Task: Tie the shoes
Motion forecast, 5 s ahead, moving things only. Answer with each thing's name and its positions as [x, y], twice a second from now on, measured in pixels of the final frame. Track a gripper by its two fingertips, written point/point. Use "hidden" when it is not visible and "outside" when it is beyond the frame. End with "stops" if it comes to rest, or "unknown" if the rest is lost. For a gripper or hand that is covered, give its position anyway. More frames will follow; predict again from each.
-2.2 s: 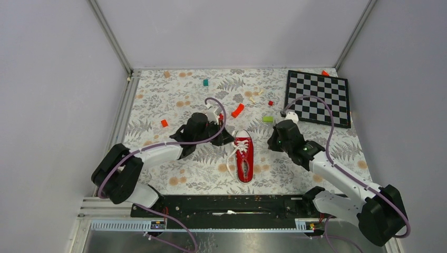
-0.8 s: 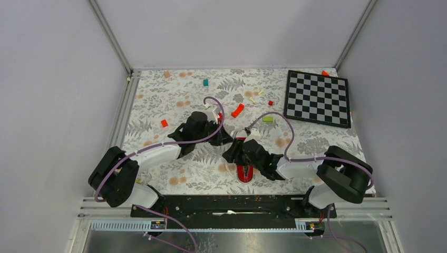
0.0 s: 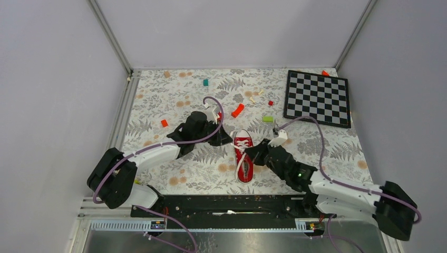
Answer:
robot's left gripper: [232, 140]/[232, 140] [229, 141]/[229, 141] [222, 150]/[222, 150] [216, 156]/[216, 156] [215, 154]/[215, 154] [215, 156]/[215, 156] [214, 157]/[214, 157] [214, 157]/[214, 157] [215, 157]/[215, 157] [213, 156]/[218, 156] [203, 146]/[220, 149]
robot's right gripper: [246, 149]/[246, 149] [263, 153]/[263, 153] [266, 144]/[266, 144] [267, 152]/[267, 152] [269, 147]/[269, 147] [274, 143]/[274, 143] [274, 143]/[274, 143] [272, 146]/[272, 146] [273, 152]/[276, 151] [269, 149]/[276, 147] [267, 147]/[275, 145]

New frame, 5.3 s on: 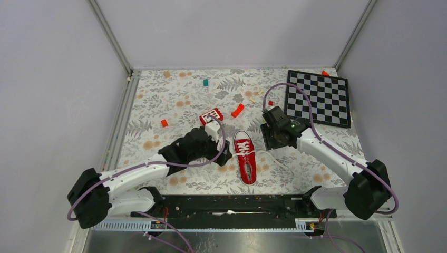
robot's left gripper: [216, 145]/[231, 155] [230, 151]/[238, 163] [233, 155]/[235, 158] [237, 154]/[237, 154] [243, 151]/[243, 151] [243, 148]/[245, 150] [234, 145]/[243, 152] [229, 146]/[238, 154] [235, 152]/[237, 153] [240, 148]/[240, 148] [242, 148]/[242, 148]
robot's right gripper: [268, 146]/[277, 144] [269, 148]/[278, 146] [270, 147]/[279, 145] [261, 145]/[267, 142] [249, 147]/[252, 145] [247, 148]/[250, 146] [251, 147]/[254, 146] [251, 147]/[255, 146] [252, 147]/[255, 146] [247, 145]/[251, 143] [243, 147]/[246, 145]

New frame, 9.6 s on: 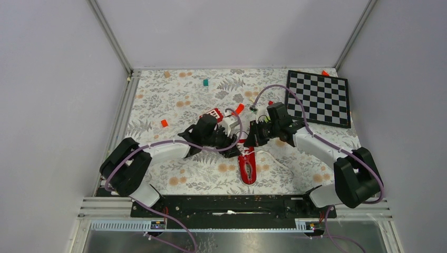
robot's left gripper: [235, 146]/[241, 153] [239, 143]/[247, 152] [240, 144]/[248, 152] [242, 147]/[247, 151] [241, 147]/[247, 152] [243, 149]/[248, 153] stops

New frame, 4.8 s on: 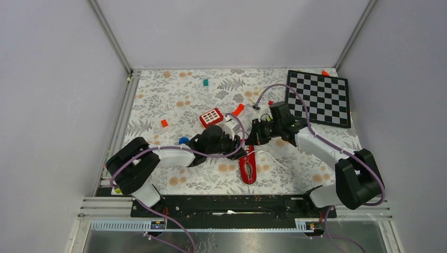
robot's right gripper: [246, 143]/[246, 143] [246, 143]/[246, 143] [246, 143]/[246, 143] [251, 140]/[256, 139] [250, 168]/[256, 167] [250, 169]/[250, 169] [246, 168]/[249, 168] [264, 152]/[271, 152] [265, 154]/[273, 150] [263, 153]/[271, 149] [264, 157]/[272, 155]

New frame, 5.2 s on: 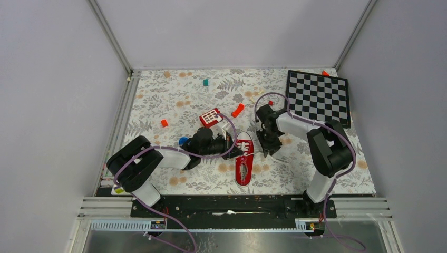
robot's right gripper: [266, 156]/[270, 155] [270, 156]/[270, 156] [256, 153]/[256, 153] [246, 148]/[246, 148] [241, 141]/[241, 141] [238, 139]/[238, 139] [240, 137]/[240, 137] [238, 139]/[238, 139] [240, 140]/[240, 140] [244, 147]/[244, 147] [247, 148]/[247, 148]

